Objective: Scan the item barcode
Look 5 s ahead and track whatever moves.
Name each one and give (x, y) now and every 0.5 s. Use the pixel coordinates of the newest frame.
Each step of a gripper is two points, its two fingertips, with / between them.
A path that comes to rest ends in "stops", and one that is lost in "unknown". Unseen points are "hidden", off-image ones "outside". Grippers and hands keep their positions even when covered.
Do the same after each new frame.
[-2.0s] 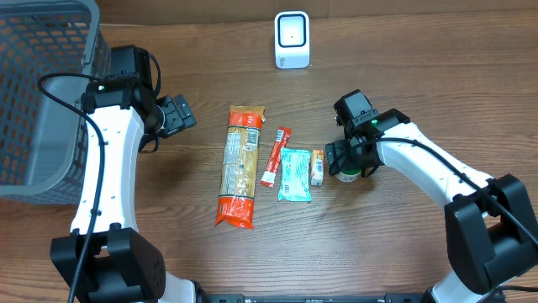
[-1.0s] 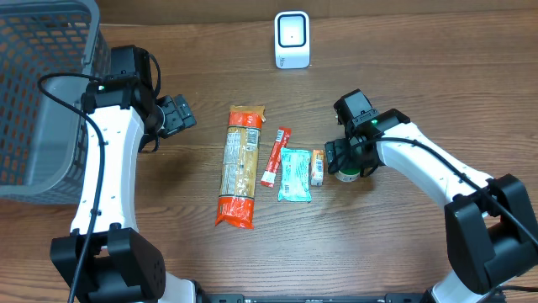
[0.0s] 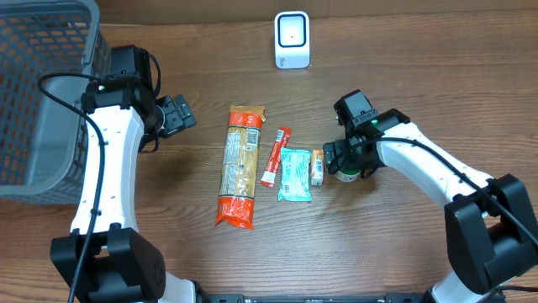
small jar with green lid: (348, 166) (348, 166) (348, 166) (349, 166) (349, 166) (349, 166) (349, 165) (350, 166) (352, 168) (364, 153) (347, 146)
robot's right gripper: (332, 164)/(370, 158) (332, 160)/(371, 155) (331, 159)/(364, 155) (337, 161)/(367, 160) (340, 160)/(366, 162) (337, 155)/(370, 169) (338, 155)/(370, 170) (336, 154)/(369, 167) (341, 161)/(365, 171) (355, 143)/(379, 157) (335, 132)/(351, 155)

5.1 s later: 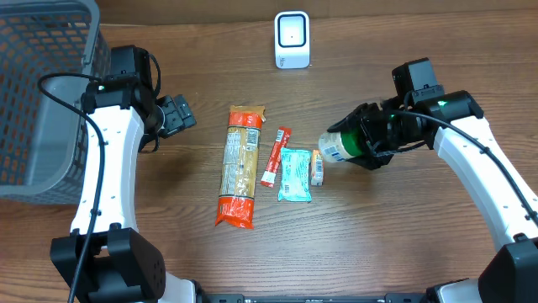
small jar with green lid: (341, 146) (336, 147) (331, 148) (330, 148) (345, 143) (362, 124) (360, 104) hidden hidden hidden hidden
robot's right gripper: (330, 133)/(344, 157) (318, 134)/(330, 160) (315, 134)/(325, 162) (315, 134)/(325, 162) (339, 133)/(357, 153) (353, 123)/(376, 132) (349, 81)/(379, 87) (334, 62)/(363, 62) (294, 30)/(322, 26) outside outside

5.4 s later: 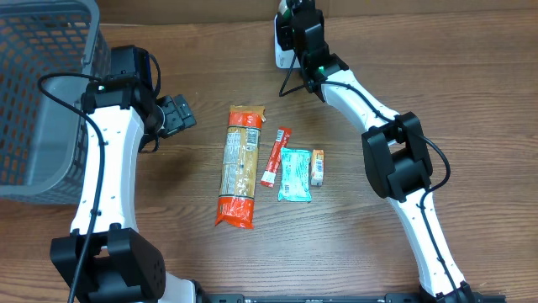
small jar with green lid: (287, 12) (287, 11) (288, 11) (341, 52) (394, 93) (402, 123) (405, 134) hidden hidden hidden (406, 133)
robot's right gripper: (283, 13)/(306, 8) (283, 11)/(306, 7) (283, 9)/(307, 6) (302, 16)/(329, 12) (382, 86)/(411, 91) (392, 130)/(417, 136) (391, 117)/(427, 126) (336, 119)/(370, 125) (304, 164)/(337, 164) (289, 167)/(320, 167) (282, 165)/(307, 164)

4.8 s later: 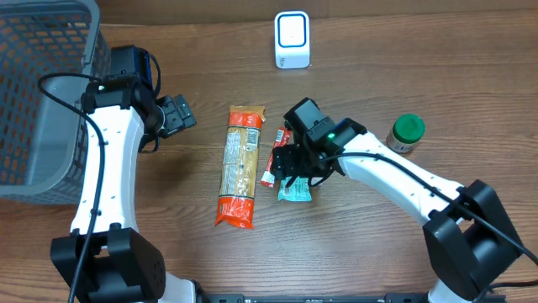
robot's right gripper: (274, 171)/(301, 169) (323, 150)/(323, 150) (332, 160)/(333, 160) (303, 164)/(308, 164) (302, 163)/(313, 164) (330, 158)/(346, 162) (311, 163)/(327, 166) (283, 168)/(302, 168) (284, 164)/(310, 163) (337, 148)/(359, 154) (319, 165)/(339, 167)

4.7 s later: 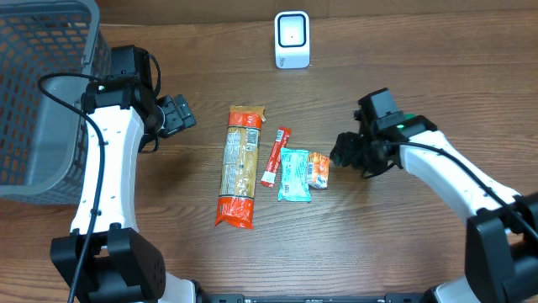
small orange and white packet: (318, 170) (318, 170) (318, 170) (318, 170) (318, 171) (333, 172) stops
robot's right gripper: (331, 158)/(354, 163) (316, 166)/(336, 169) (310, 166)/(338, 170) (310, 167)/(334, 170) (310, 169)/(335, 171) (325, 176)/(353, 177) (327, 167)/(354, 165) (342, 167)/(358, 164) (337, 170)/(351, 168) (342, 175)/(351, 173) (340, 172)/(347, 171)

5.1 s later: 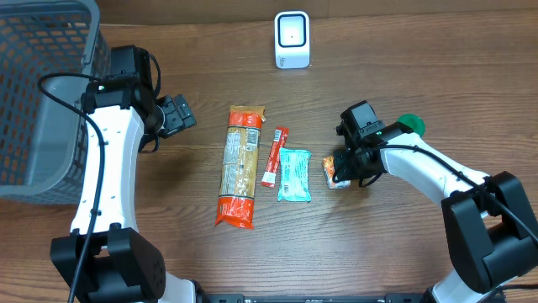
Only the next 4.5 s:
small orange and white packet: (336, 172) (335, 171) (332, 163) (314, 122) (314, 104) (322, 26) hidden (286, 13) (291, 12) (293, 13)
robot's right gripper: (340, 172)/(347, 171) (340, 172)/(344, 171) (338, 161)/(338, 161) (323, 122)/(323, 122) (325, 103)/(325, 103) (335, 28)/(335, 28) (298, 27)/(298, 27) (298, 13)/(298, 13) stops

